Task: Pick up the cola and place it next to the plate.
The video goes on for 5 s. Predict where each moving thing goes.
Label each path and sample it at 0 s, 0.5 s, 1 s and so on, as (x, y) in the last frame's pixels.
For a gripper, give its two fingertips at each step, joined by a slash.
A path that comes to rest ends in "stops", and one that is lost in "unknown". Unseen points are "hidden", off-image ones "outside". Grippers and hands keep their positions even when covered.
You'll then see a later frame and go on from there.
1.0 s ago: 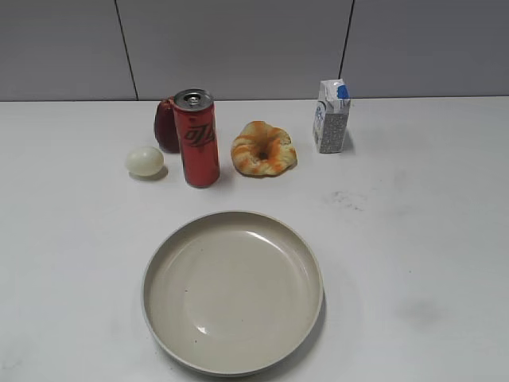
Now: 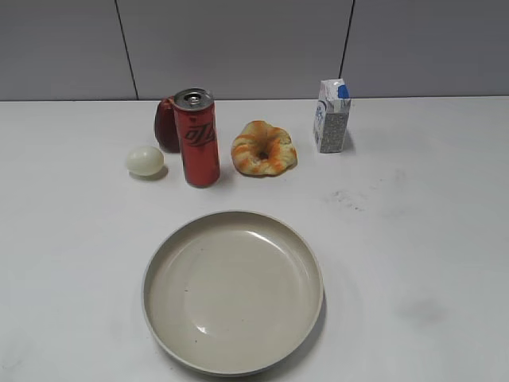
red cola can: (197, 138) (197, 138) (197, 138) (197, 138) (197, 138) (197, 138) (179, 150) (134, 177) (105, 202) (101, 220) (104, 233)
black robot gripper: outside outside outside (178, 76)/(227, 56) (168, 105)/(210, 85) (173, 119)/(212, 103) (152, 132)/(191, 114) (95, 159)/(139, 135) (63, 187)/(109, 162) (57, 208)/(105, 179) (54, 224)/(107, 189)

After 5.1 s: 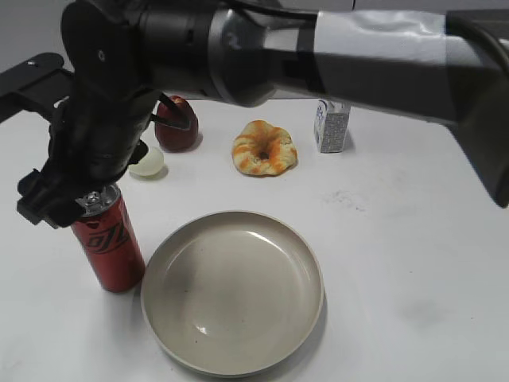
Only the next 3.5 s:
black robot gripper: (54, 226)/(107, 191) (95, 74)/(160, 39) (361, 106)/(426, 86) outside outside outside outside outside

